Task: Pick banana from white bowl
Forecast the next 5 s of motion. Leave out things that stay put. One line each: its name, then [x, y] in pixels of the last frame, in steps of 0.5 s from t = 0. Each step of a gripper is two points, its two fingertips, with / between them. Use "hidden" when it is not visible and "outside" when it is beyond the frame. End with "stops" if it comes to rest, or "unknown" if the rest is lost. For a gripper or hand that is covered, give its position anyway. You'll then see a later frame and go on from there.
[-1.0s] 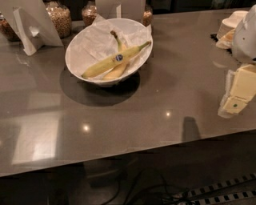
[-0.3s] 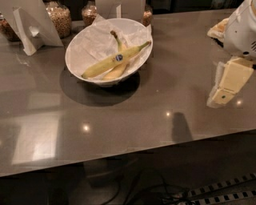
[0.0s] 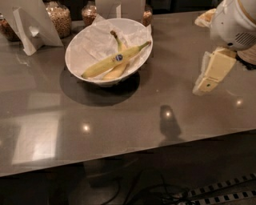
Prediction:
robot gripper: [198, 93]/[196, 22] [176, 79]/[172, 12] [155, 66]/[148, 2] [141, 60]/[132, 0] [136, 60]/[124, 0] [124, 57]/[112, 14] [118, 58]/[108, 28] [117, 62]/[108, 35] [116, 65]/[106, 39] [117, 67]/[108, 42] [118, 70]/[109, 46]

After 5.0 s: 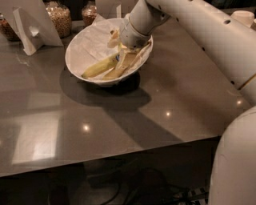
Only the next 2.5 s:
yellow banana with blue sticker: [114, 60] [114, 61] [112, 61] [109, 61] [108, 58] [107, 56]
robot gripper: [118, 70]/[109, 46] [117, 69]/[109, 50] [115, 68]/[109, 54] [112, 68]/[107, 55] [111, 66]/[105, 53] [111, 63]/[104, 51]

